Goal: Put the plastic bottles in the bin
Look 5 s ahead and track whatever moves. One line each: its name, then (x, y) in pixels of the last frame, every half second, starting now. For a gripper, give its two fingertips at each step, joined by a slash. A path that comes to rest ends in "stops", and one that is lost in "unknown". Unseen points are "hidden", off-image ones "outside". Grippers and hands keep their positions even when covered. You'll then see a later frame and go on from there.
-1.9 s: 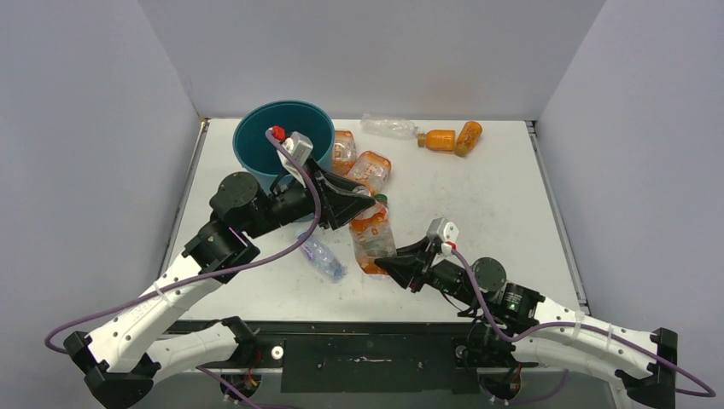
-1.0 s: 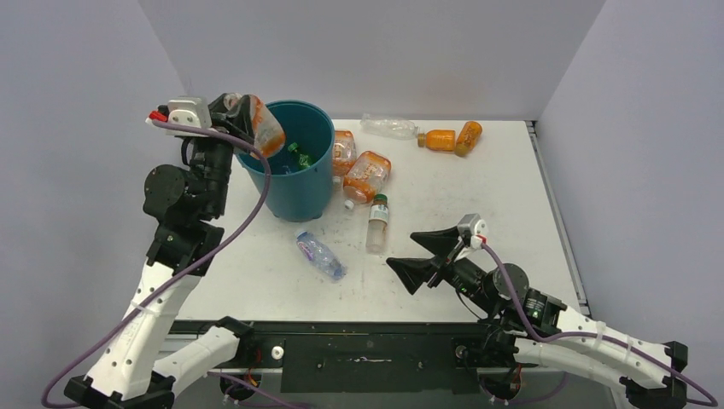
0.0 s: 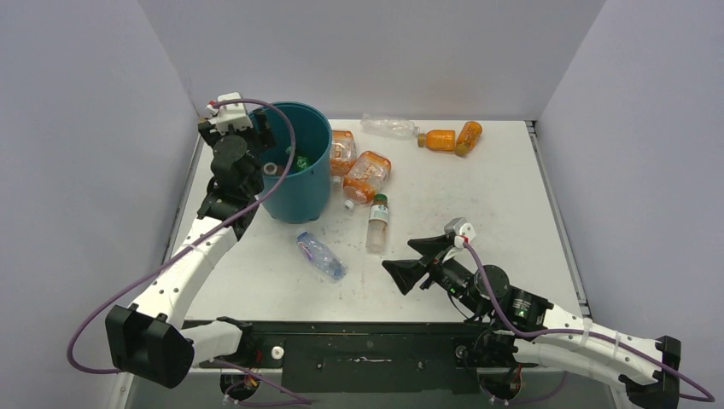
green-capped bottle: (378, 224) (378, 224) (378, 224) (378, 224) (379, 223) (370, 224) (385, 232) (384, 236) (381, 238) (380, 238) (374, 238)
robot's left gripper: (226, 124)/(257, 117) (274, 134)/(312, 146) (304, 194)/(334, 211) (300, 193)/(331, 209) (300, 194)/(331, 210) (304, 196)/(334, 213) (331, 202)/(352, 225) (362, 200)/(379, 217) (373, 203)/(383, 213) (378, 206)/(384, 212) (375, 209)/(382, 219)
robot's right gripper: (383, 261)/(407, 241) (385, 251)/(415, 241) (387, 238)/(415, 239) (369, 235)/(395, 238) (364, 235)/(386, 235) (372, 252)/(387, 247) (385, 261)/(398, 247) (379, 264)/(389, 249) (375, 268)/(385, 252) (367, 270)/(382, 248) (358, 267)/(377, 244)

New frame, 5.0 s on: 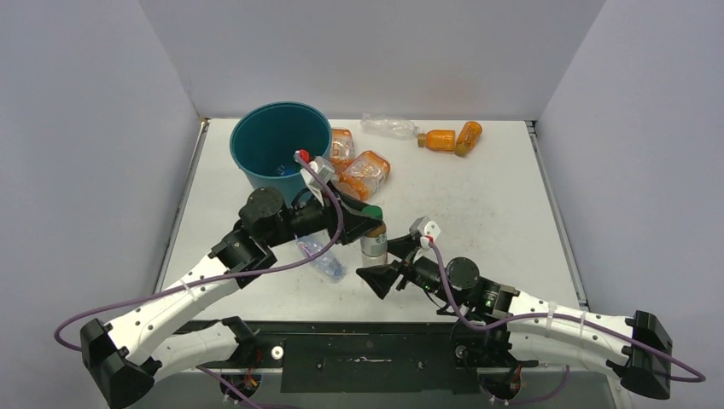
green-capped bottle: (373, 238) (317, 153) (297, 117) (306, 126) (311, 141) (311, 150) (299, 154) (292, 164) stops
small clear bluish bottle: (321, 255) (321, 255) (321, 255) (321, 255) (321, 255) (321, 255) (318, 254) (310, 249) (307, 247) (307, 246) (325, 251)
robot's left gripper: (374, 209)/(380, 218) (316, 129)/(331, 139) (276, 84)/(293, 87) (301, 103)/(315, 106) (287, 108)/(322, 111) (251, 151)/(290, 159) (256, 193)/(292, 199) stops
robot's right gripper: (357, 268)/(378, 243) (371, 249)/(396, 232) (386, 242)/(415, 231) (388, 246)/(417, 234) (388, 246)/(418, 235) (377, 255)/(407, 241) (343, 274)/(368, 255) (323, 276)/(346, 256) (313, 269)/(336, 248) (308, 268)/(329, 249) (340, 278)/(350, 268)

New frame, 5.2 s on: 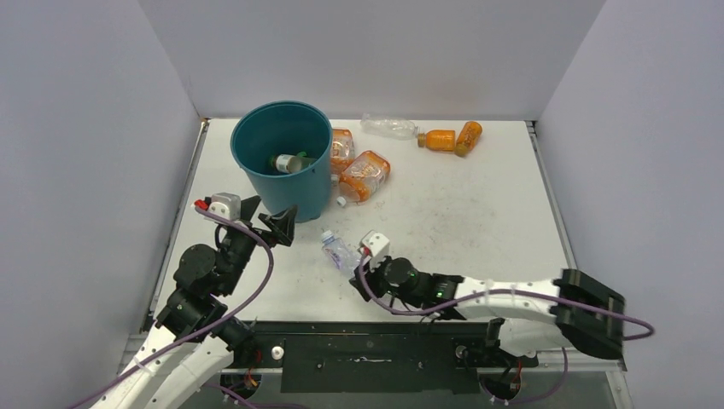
small clear bluish bottle: (342, 255) (374, 237) (378, 232) (371, 236) (367, 239) (367, 242) (367, 244) (368, 245) (367, 246) (349, 226) (277, 137)
robot's left gripper: (261, 196)/(297, 204) (309, 194)/(332, 215) (342, 195)/(353, 220) (367, 207)/(381, 230) (372, 208)/(379, 219) (372, 217)/(381, 235) (356, 195)/(370, 217) (366, 212)/(379, 225) (373, 222)/(385, 237) (363, 208)/(371, 215) (219, 93)/(234, 91)
robot's right gripper: (352, 278)/(362, 267) (377, 265)/(387, 255) (377, 261)/(385, 249) (368, 266)/(375, 254) (358, 268)/(371, 248) (355, 261)/(361, 253) (360, 264)/(367, 254) (360, 263)/(367, 253) (359, 264)/(367, 254) (355, 276)/(375, 247) (371, 263)/(392, 234)

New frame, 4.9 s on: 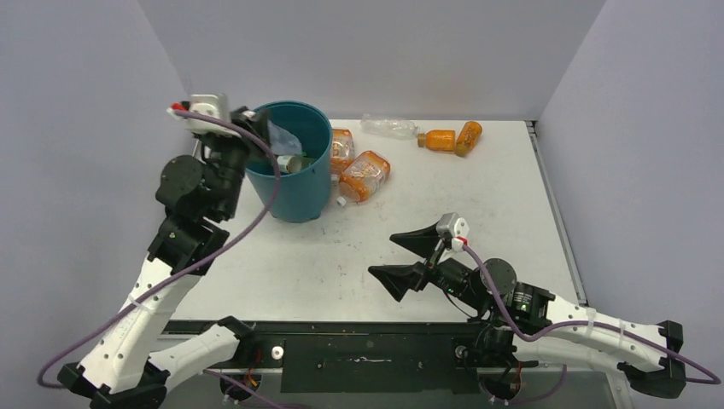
small clear bluish bottle: (278, 138) (274, 131) (272, 147) (282, 163) stops
wide orange-label bottle with white cap: (363, 177) (363, 177) (363, 177) (363, 177) (363, 177) (363, 177) (363, 177) (362, 190) (363, 229) (363, 231) (365, 239)
robot's left gripper: (250, 106)/(265, 107) (247, 95)/(258, 92) (239, 107)/(268, 100) (255, 98)/(299, 99) (274, 178)/(311, 190) (262, 191)/(299, 197) (265, 193)/(302, 199) (269, 193)/(305, 200) (291, 199)/(325, 210) (329, 259)/(355, 259) (337, 252)/(362, 248)
robot's right gripper: (368, 266)/(389, 236) (372, 258)/(397, 231) (374, 259)/(400, 234) (385, 227)/(419, 215) (407, 188)/(432, 199) (377, 187)/(398, 198) (376, 142)/(396, 152) (369, 161)/(386, 168) (380, 206)/(401, 212) (376, 189)/(398, 194) (374, 210)/(393, 214)

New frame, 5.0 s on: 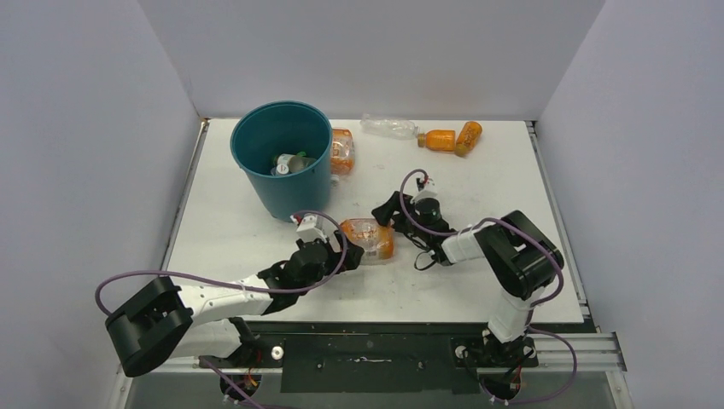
wide orange-label bottle with white cap: (365, 240) (369, 249) (368, 258) (374, 261) (376, 261) (377, 253) (379, 246) (378, 249) (373, 251) (368, 249) (321, 175)
robot's left gripper: (337, 252)/(362, 248) (339, 250)/(364, 246) (339, 260)/(359, 258) (349, 257)/(359, 256) (353, 253)/(363, 253) (344, 250)/(368, 252) (327, 220)/(350, 223) (356, 210)/(375, 219) (359, 210)/(369, 213) (355, 207)/(362, 210) (286, 142)/(297, 147)
robot's right gripper: (374, 211)/(393, 215) (378, 229)/(404, 231) (376, 240)/(397, 241) (376, 257)/(396, 257) (376, 263)/(389, 265) (379, 261)/(385, 261) (391, 258)/(400, 248) (389, 261)/(398, 249) (384, 264)/(393, 252) (377, 264)/(397, 240) (410, 230)/(432, 215)

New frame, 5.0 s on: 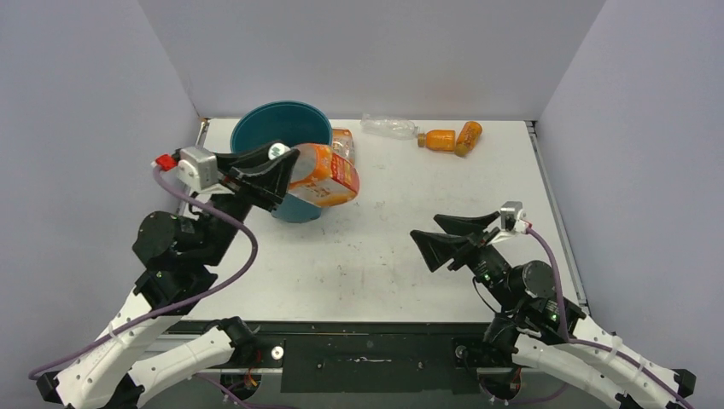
wide orange-label bottle with white cap: (320, 174) (270, 122) (268, 116) (272, 122) (279, 146) (287, 147) (270, 109) (282, 130) (292, 132) (294, 136) (296, 138)
robot's left gripper: (284, 140)/(296, 146) (234, 97)/(250, 100) (214, 66)/(228, 65) (243, 89)/(256, 89) (260, 119)/(272, 119) (270, 125)/(281, 125) (237, 90)/(249, 89) (261, 105)/(272, 106) (283, 107)/(294, 109) (283, 116)/(293, 117) (287, 115)/(297, 116)
robot's right gripper: (411, 230)/(433, 215) (401, 245)/(427, 235) (400, 247)/(426, 237) (401, 250)/(427, 240) (408, 245)/(436, 237) stops

